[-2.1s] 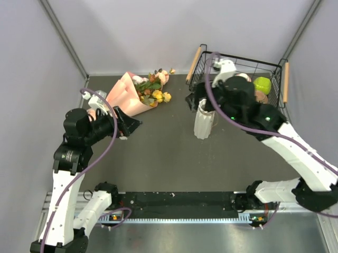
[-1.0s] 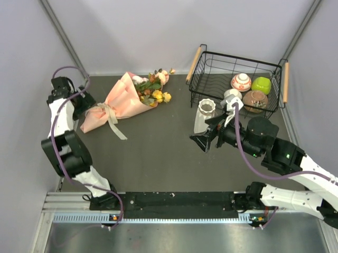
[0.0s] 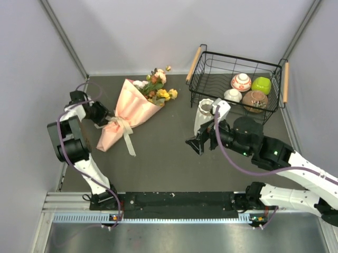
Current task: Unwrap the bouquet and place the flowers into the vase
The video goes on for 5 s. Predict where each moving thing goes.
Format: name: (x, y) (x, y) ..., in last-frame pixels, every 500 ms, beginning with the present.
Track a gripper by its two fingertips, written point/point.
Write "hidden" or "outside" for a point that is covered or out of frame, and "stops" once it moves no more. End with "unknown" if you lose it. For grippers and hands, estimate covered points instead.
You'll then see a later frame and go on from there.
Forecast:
pink wrapping paper: (128, 114) (152, 123) stops
cream ribbon: (121, 130) (148, 134) (146, 135) (146, 135) (146, 136) (146, 137) (147, 138) stops
robot's left gripper: (111, 121)/(115, 116) (137, 133)/(143, 126) (127, 130)/(132, 123) (128, 134)/(134, 126) (131, 137)/(136, 129) (133, 139)/(138, 131) (135, 139)/(140, 134) (132, 139)/(137, 132) (133, 145)/(134, 139) (139, 136)/(141, 128) (141, 141)/(144, 131)
robot's right gripper: (186, 140)/(200, 126) (176, 145)/(189, 129) (158, 137)/(162, 129) (152, 134)/(153, 128) (151, 134)/(151, 127) (149, 131)/(150, 131) (151, 129)/(151, 129) (153, 131)/(154, 131) stops

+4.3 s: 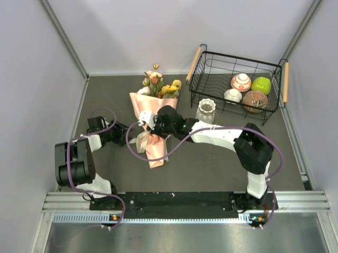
robot's left gripper: (132, 137)/(135, 129) (141, 138)/(144, 128) (142, 141)/(145, 130) (144, 136)/(146, 130) (143, 130)/(143, 130) (140, 129)/(140, 129) (140, 131)/(140, 131) (141, 140)/(144, 136) (135, 145)/(138, 135) (138, 143)/(138, 135) (138, 140)/(138, 134)
robot's right gripper: (153, 133)/(153, 131) (153, 133)/(153, 132) (152, 133)/(153, 132) (153, 136)/(153, 135) (153, 136)/(153, 136) (154, 137)/(154, 137) (161, 140)/(161, 140) (161, 141)/(161, 141) (160, 141)/(160, 141) stops

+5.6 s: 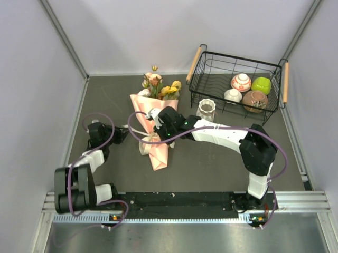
bunch of yellow and pink flowers: (157, 92) (156, 93) (153, 96) stops
pink wrapping paper: (155, 126) (146, 125) (132, 122) (129, 121) (132, 122) (137, 124) (138, 125) (139, 126) stops
cream ribbon: (149, 139) (145, 136) (144, 134) (151, 134) (153, 135) (154, 137) (157, 141) (161, 144) (165, 145) (163, 145) (162, 145)
robot's left gripper: (129, 128)/(129, 128) (116, 122)/(116, 122) (104, 110)/(104, 110) (103, 98)/(103, 98) (78, 89)/(78, 89) (58, 104)/(62, 100) (104, 120)/(110, 116) (122, 149)/(125, 147) (130, 151)/(132, 148) (127, 137)/(130, 134) (130, 137)/(132, 134)
robot's right gripper: (162, 141)/(162, 140) (171, 139)/(171, 139) (179, 139)/(180, 139) (199, 139)/(199, 139) (214, 136)/(214, 136) (218, 136)/(218, 136) (199, 141)/(208, 133) (159, 142)/(166, 134) (144, 140)/(146, 137) (139, 140)/(141, 138) (139, 140)/(141, 138)

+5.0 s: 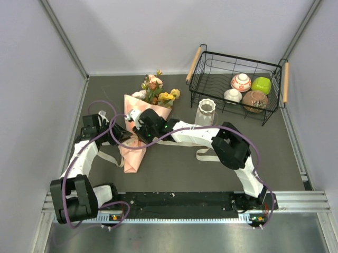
pink wrapping paper: (140, 128) (140, 128) (140, 129) (139, 129) (141, 130) (142, 131) (142, 133) (142, 134) (142, 134) (142, 134) (145, 135)
robot's left gripper: (130, 137)/(132, 134) (130, 141)/(132, 139) (129, 142)/(132, 138) (130, 139)/(132, 135) (132, 137)/(133, 134) (130, 133)/(130, 133) (131, 136)/(134, 133) (134, 140)/(140, 139) (133, 141)/(140, 139) (135, 142)/(137, 141) (131, 139)/(131, 139)
robot's right gripper: (139, 140)/(141, 138) (138, 137)/(140, 135) (137, 141)/(139, 138) (138, 139)/(138, 138) (139, 139)/(139, 139) (144, 141)/(144, 141) (143, 142)/(143, 142) (144, 140)/(144, 140) (143, 140)/(143, 140) (143, 140)/(144, 140) (149, 142)/(149, 142)

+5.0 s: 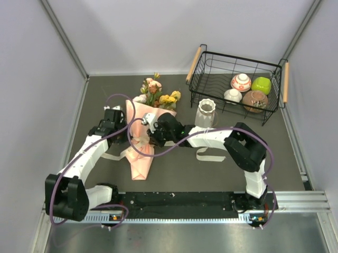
cream ribbon: (163, 146) (161, 143) (162, 144) (164, 146) (173, 146) (181, 141) (198, 139) (231, 144) (246, 147) (244, 150) (241, 154)
robot's left gripper: (131, 138)/(131, 138) (118, 135)/(118, 135) (121, 140)/(121, 140) (126, 138)/(129, 135) (144, 154)/(144, 154) (141, 154)/(141, 154) (140, 154)/(140, 154) (140, 155)/(140, 155) (140, 154)/(140, 154) (139, 153)/(139, 153) (138, 145)/(141, 143)
robot's right gripper: (150, 142)/(150, 142) (153, 141)/(153, 141) (157, 145)/(157, 145) (156, 145)/(156, 145) (156, 143)/(156, 143) (170, 129)/(170, 128) (242, 106)/(242, 106) (301, 95)/(301, 95) (301, 82)/(301, 82) (305, 97)/(305, 97) (268, 138)/(280, 146)

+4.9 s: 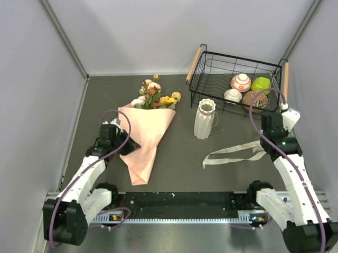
bunch of yellow and pink flowers: (154, 100) (154, 100) (154, 100) (154, 100) (153, 97) (150, 91) (148, 89) stops
pink wrapping paper: (143, 139) (143, 139) (143, 139) (143, 139) (141, 136) (137, 128) (138, 126) (145, 129) (150, 131) (151, 131) (153, 132)
cream ribbon: (241, 154) (239, 156) (246, 149) stops
robot's left gripper: (139, 146)/(140, 146) (126, 140)/(135, 133) (119, 144)/(129, 135) (119, 150)/(128, 139) (123, 150)/(129, 143) (122, 132)/(123, 132) (136, 129)/(136, 129) (167, 143)/(172, 142) (150, 144)/(160, 144) (133, 137)/(142, 133) (145, 126)/(158, 126)
robot's right gripper: (272, 137)/(274, 138) (241, 130)/(260, 136) (179, 160)/(195, 148) (149, 164)/(159, 157) (145, 156)/(152, 153) (136, 140)/(143, 138) (149, 144)/(161, 135) (170, 130)/(183, 118) (165, 132)/(178, 124) (165, 154)/(168, 153) (169, 159)/(171, 158)

